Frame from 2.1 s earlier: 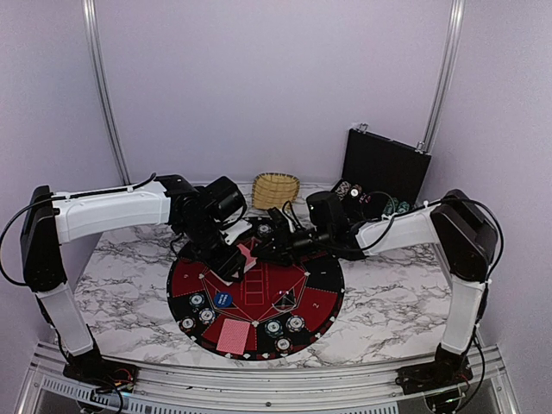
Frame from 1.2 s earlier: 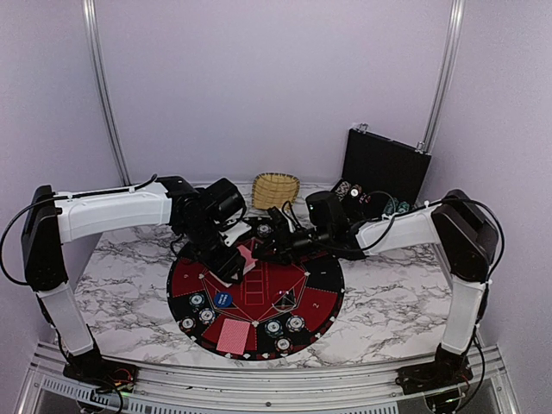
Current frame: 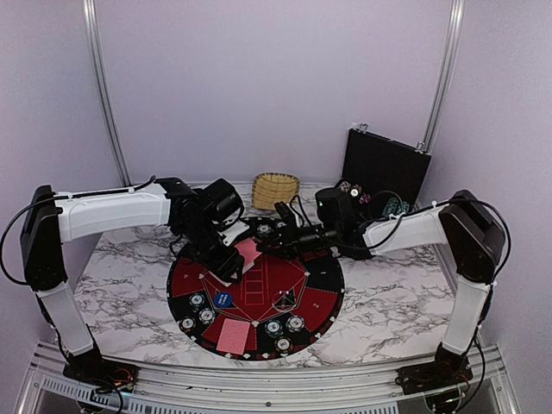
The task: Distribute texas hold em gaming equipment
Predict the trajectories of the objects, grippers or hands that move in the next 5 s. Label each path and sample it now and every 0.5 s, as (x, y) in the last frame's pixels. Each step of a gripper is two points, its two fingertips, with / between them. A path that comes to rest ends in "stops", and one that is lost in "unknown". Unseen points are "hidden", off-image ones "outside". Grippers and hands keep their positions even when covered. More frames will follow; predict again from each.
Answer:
red-backed card deck: (231, 268) (225, 267) (222, 266) (219, 264) (218, 263) (217, 262) (217, 262) (217, 262) (217, 262) (220, 264) (224, 265)
red-backed playing card: (242, 256) (247, 252) (253, 248) (263, 242) (278, 236) (293, 233) (299, 232) (305, 230) (305, 237) stops
left gripper: (237, 281)/(224, 258) (232, 280)/(219, 257) (228, 278)/(215, 256) (226, 276)/(213, 254) (225, 275)/(212, 253) (225, 275)/(212, 253) (225, 275)/(212, 252) (224, 274)/(211, 252) (225, 275)/(212, 252) (227, 276)/(214, 253) (231, 278)/(218, 255)
right gripper: (256, 247)/(257, 249) (261, 243)/(262, 246) (269, 239)/(270, 242) (278, 233)/(279, 236) (294, 229)/(294, 232) (307, 227)/(308, 230) (312, 226)/(313, 228) (317, 224)/(318, 227) (317, 231)/(319, 234) (315, 230)/(324, 236) (312, 229)/(327, 240)

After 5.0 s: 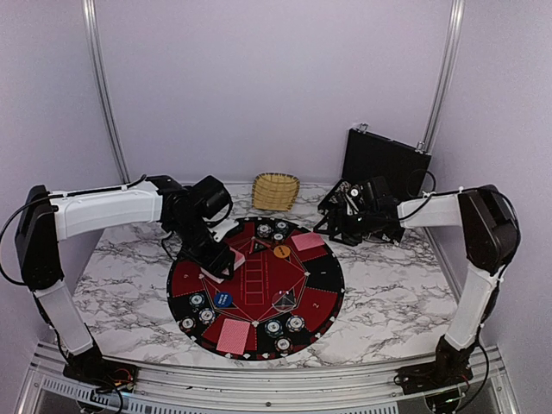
red-backed card deck: (223, 265) (237, 268) stops
red-backed playing card: (223, 263) (237, 265) (241, 266) stops
left gripper: (229, 278)/(216, 254) (243, 281)/(230, 257) stops
right gripper: (314, 229)/(329, 238) (280, 241)/(297, 258) (254, 251)/(275, 268) (246, 253)/(266, 271) (245, 254)/(264, 273) (246, 255)/(264, 272) (249, 252)/(264, 267) (255, 249)/(265, 260) (257, 250)/(265, 259) (257, 254)/(264, 260) (259, 255)/(264, 259)

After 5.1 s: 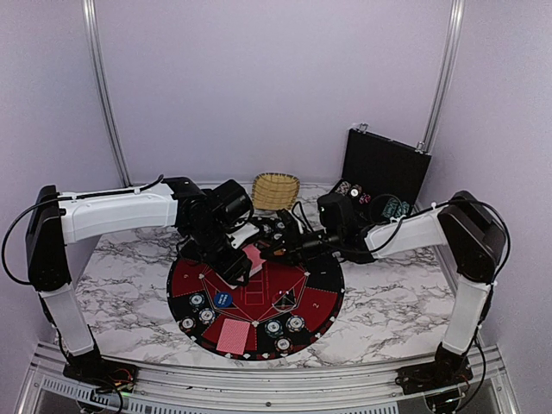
right gripper: (260, 255)/(264, 259) (261, 253)/(265, 256) (259, 255)/(262, 258) (256, 250)/(261, 255) (254, 247)/(259, 253) (253, 250)/(257, 255) (252, 252)/(255, 256) (253, 252)/(256, 255) (253, 251)/(256, 253) (254, 249)/(256, 252) (258, 244)/(260, 246)

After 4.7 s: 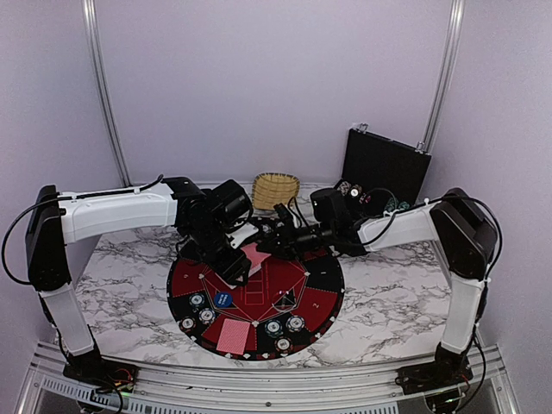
red-backed playing card: (248, 261) (254, 257) (266, 249) (288, 248) (314, 266) (326, 299) (321, 304) stops
right gripper: (255, 248)/(257, 251) (260, 242)/(261, 244) (275, 236)/(276, 239) (297, 236)/(298, 238) (322, 254)/(323, 256) (333, 286)/(334, 288) (328, 291)/(330, 294) (322, 285)/(331, 295) (305, 260)/(316, 273) (288, 246)/(302, 262) (271, 249)/(286, 264)

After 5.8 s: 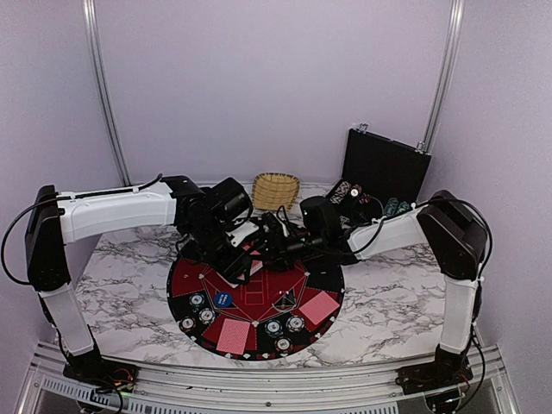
right gripper: (244, 254)/(261, 268) (246, 252)/(260, 263) (248, 250)/(257, 258) (251, 250)/(254, 253) (254, 247)/(256, 250) (257, 244)/(259, 246) (258, 242)/(260, 245) (256, 246)/(258, 248) (255, 250)/(257, 253) stops

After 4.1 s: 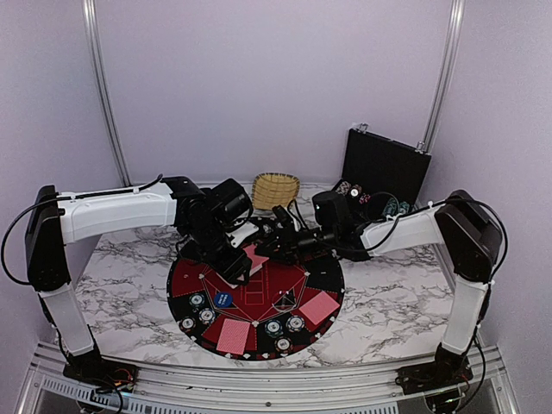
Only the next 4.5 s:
red-backed card deck: (240, 270) (239, 270) (239, 270) (239, 270) (239, 270) (237, 267) (229, 263) (221, 258) (215, 254) (214, 254)
red-backed playing card: (247, 263) (246, 263) (246, 263) (247, 261) (252, 256) (259, 252) (254, 272) (250, 292) (245, 311) (239, 322)
left gripper: (246, 284)/(233, 260) (245, 284)/(232, 260) (245, 284)/(232, 260) (245, 284)/(232, 260) (245, 283)/(232, 259) (243, 281)/(230, 257) (235, 276)/(222, 253) (228, 271)/(215, 248) (222, 267)/(209, 244) (220, 267)/(207, 245)
right gripper: (254, 251)/(256, 254) (253, 252)/(254, 254) (254, 252)/(255, 254) (255, 249)/(257, 252) (260, 243)/(261, 246) (267, 240)/(268, 242) (260, 259)/(261, 262) (253, 278)/(255, 281) (247, 296)/(248, 299) (240, 305)/(242, 308)

